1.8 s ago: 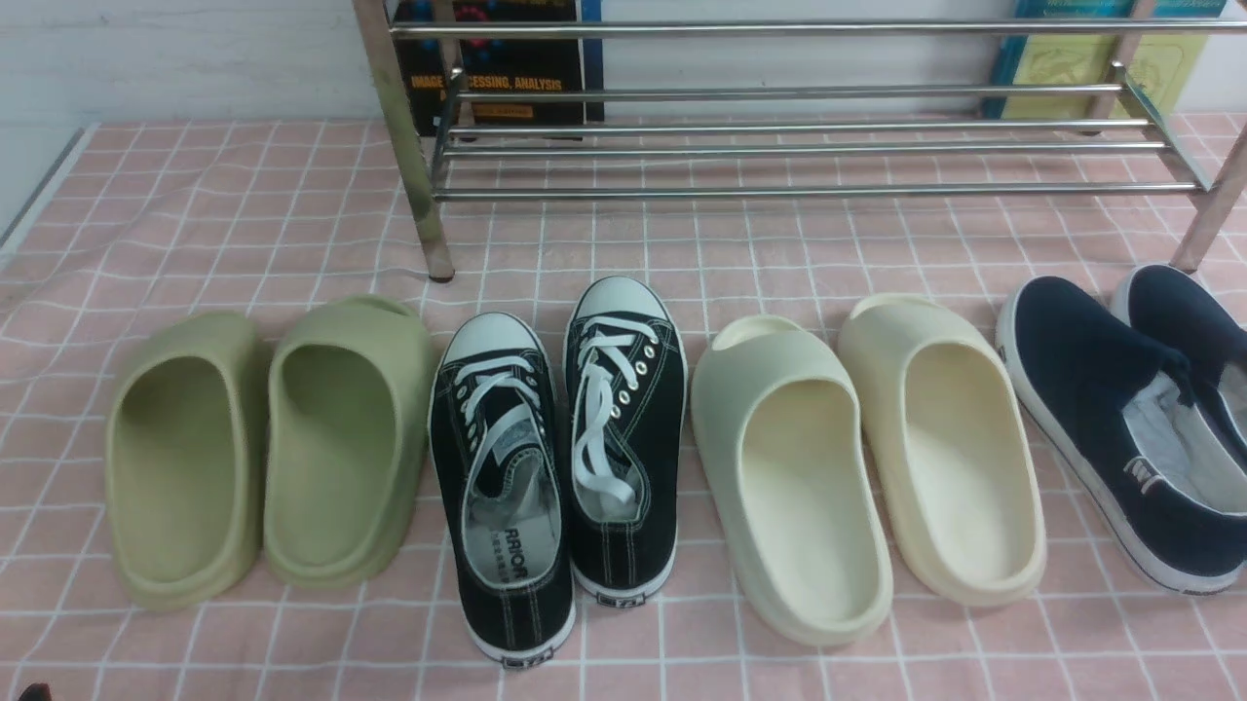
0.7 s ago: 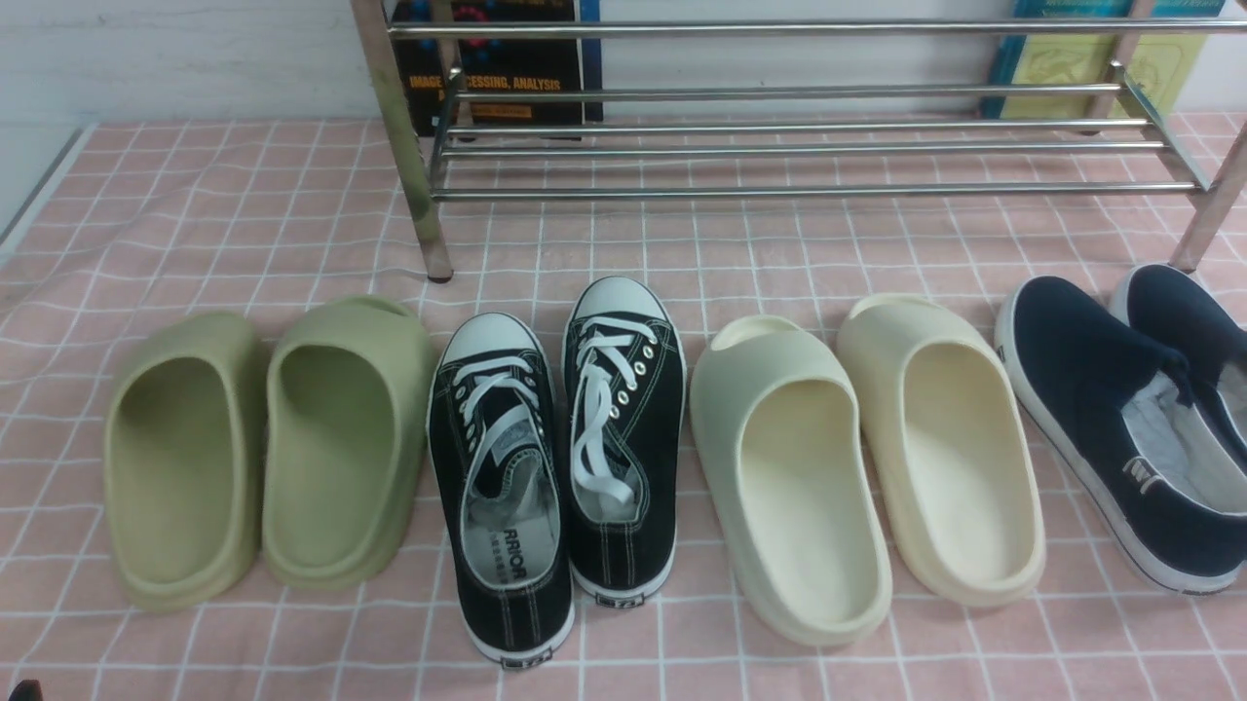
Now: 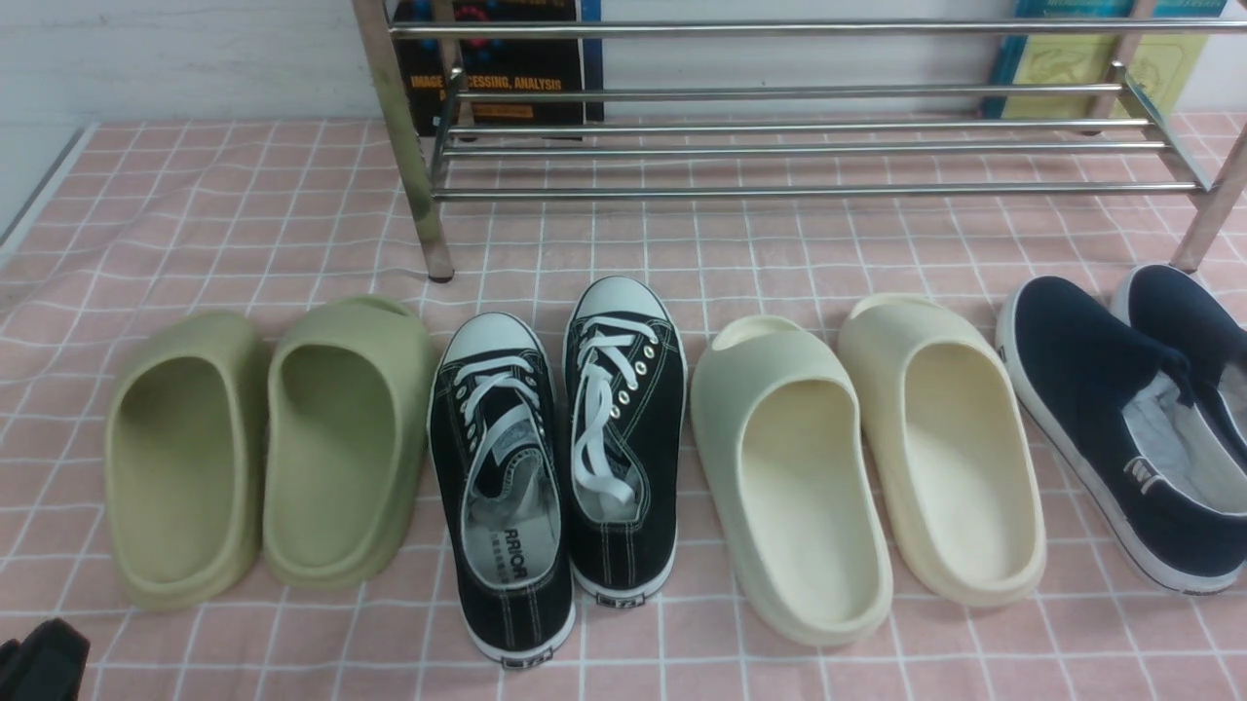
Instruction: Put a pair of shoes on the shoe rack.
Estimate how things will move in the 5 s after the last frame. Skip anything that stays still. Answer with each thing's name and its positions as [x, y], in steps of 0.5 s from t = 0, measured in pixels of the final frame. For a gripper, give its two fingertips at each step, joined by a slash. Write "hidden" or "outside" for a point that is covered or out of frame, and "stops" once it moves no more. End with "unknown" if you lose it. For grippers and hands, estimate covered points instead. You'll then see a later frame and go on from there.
black lace-up sneaker: [501, 489] [501, 489] [501, 489] [501, 489] [501, 489] [480, 471] [471, 407] [498, 289] [525, 171] [530, 149] [530, 151]
robot's left gripper: [16, 648]/[59, 631] [2, 603]/[10, 575] outside [68, 518]/[139, 520] [409, 505]/[503, 513] [480, 532]/[485, 532] [445, 279]/[447, 278] [527, 137]/[529, 136] [529, 132]/[540, 128] [416, 118]/[484, 112] [515, 415]/[588, 429]

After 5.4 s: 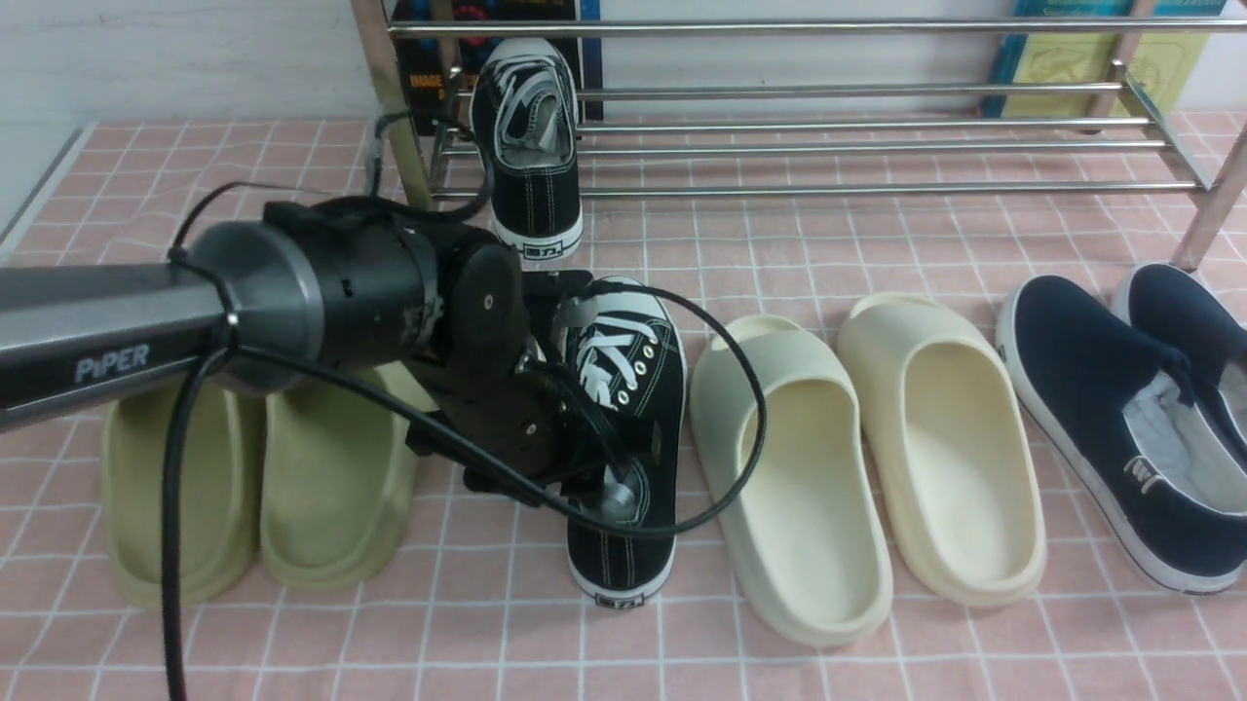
black lace-up sneaker: [623, 440] [637, 393] [683, 241] [671, 201] [650, 189] [644, 179] [649, 166] [650, 165] [651, 164] [653, 151] [653, 150]
robot's left gripper: [577, 493]/[632, 494] [622, 423]/[624, 423] [677, 251]/[680, 251] [618, 252]/[620, 252] [632, 161]/[635, 160] [669, 101]/[672, 100] [630, 98]/[651, 85] [532, 26]/[563, 24] [616, 260]/[616, 260] [691, 236]/[692, 236] [682, 199]/[683, 199]

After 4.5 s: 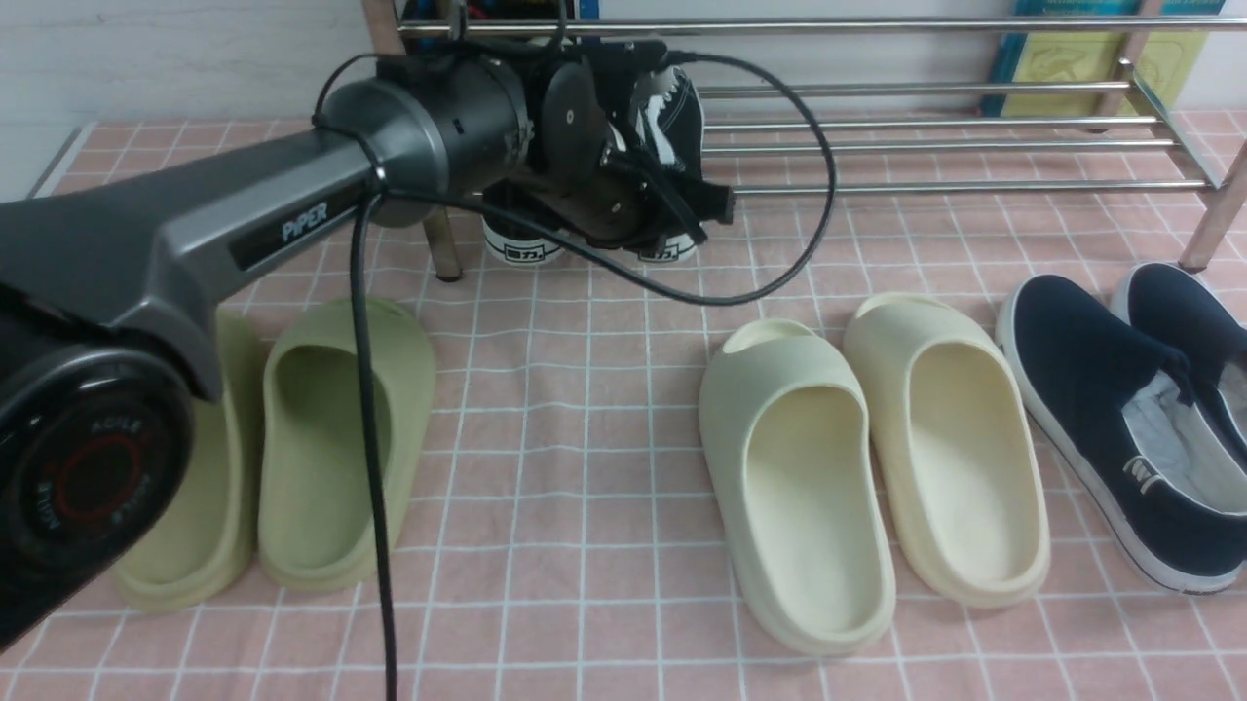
robot's left gripper: [695, 228]/[695, 228] [675, 192]/[677, 192] [557, 227]/[559, 227] [585, 180]/[587, 180] [572, 104]/[575, 104] outside outside outside outside [26, 686]/[32, 686] [37, 692]/[44, 692]

